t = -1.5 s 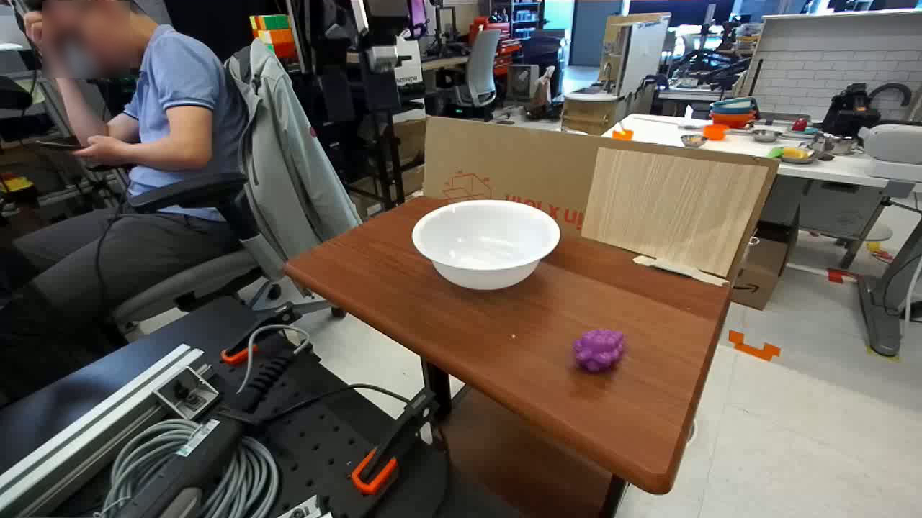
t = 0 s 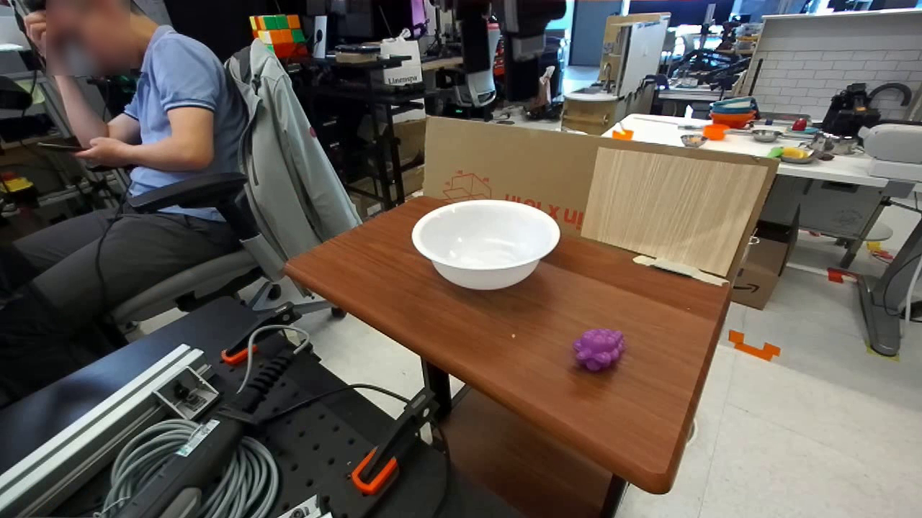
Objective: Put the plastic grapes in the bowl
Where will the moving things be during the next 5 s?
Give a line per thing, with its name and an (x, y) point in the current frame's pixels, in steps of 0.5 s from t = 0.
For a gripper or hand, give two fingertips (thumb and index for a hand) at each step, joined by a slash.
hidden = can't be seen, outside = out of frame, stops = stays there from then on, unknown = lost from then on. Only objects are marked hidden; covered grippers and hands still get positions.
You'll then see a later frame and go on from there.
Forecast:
purple plastic grapes: (599, 350) (599, 350) (599, 350) (599, 350) (599, 350) (599, 350) (599, 350) (599, 350) (599, 350) (585, 345) (553, 281)
human hand on the left: (49, 33)/(48, 14) (48, 33)/(45, 14) (48, 33)/(45, 14) (48, 32)/(46, 13) (49, 30)/(47, 10) (48, 32)/(46, 13) (48, 31)/(47, 12) (53, 28)/(53, 8) (58, 23)/(63, 4) (55, 25)/(58, 5) (51, 28)/(52, 8)
gripper: (521, 98)/(479, 74) (554, 166)/(506, 143) (556, 176)/(499, 155) (589, 248)/(525, 217) (670, 324)/(591, 280) (697, 334)/(616, 293) (678, 346)/(610, 311) (650, 359)/(591, 325) (642, 361)/(587, 324) (617, 354)/(587, 328) (595, 327)/(580, 312)

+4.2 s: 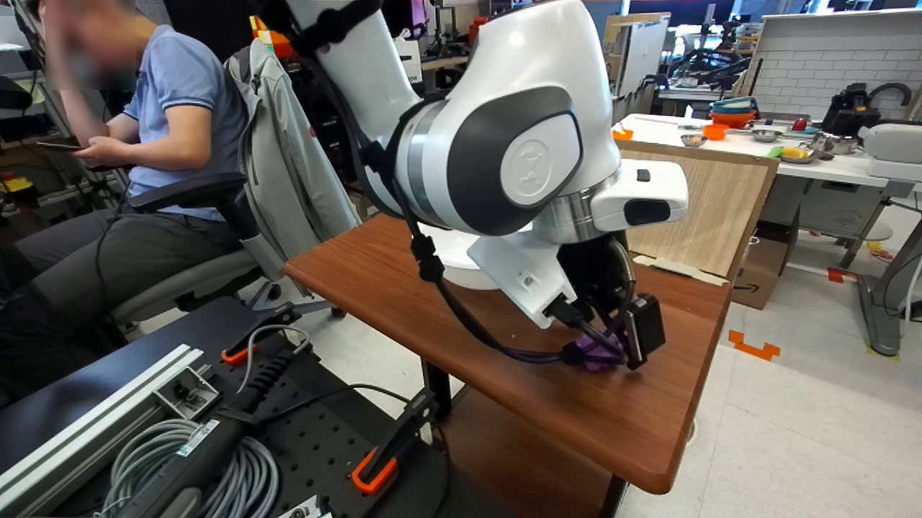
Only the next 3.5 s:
purple plastic grapes: (599, 350) (575, 342) (538, 235) (510, 151) (506, 185) (498, 234) (489, 246) (489, 246)
human hand on the left: (59, 22)/(63, 3) (52, 27)/(54, 7) (51, 28)/(51, 9) stops
gripper: (635, 362)/(585, 325) (608, 349)/(591, 333) (582, 275)/(567, 261) (540, 132)/(527, 120) (546, 197)/(534, 186) (518, 233)/(507, 224) (509, 232)/(487, 215) (516, 233)/(487, 211)

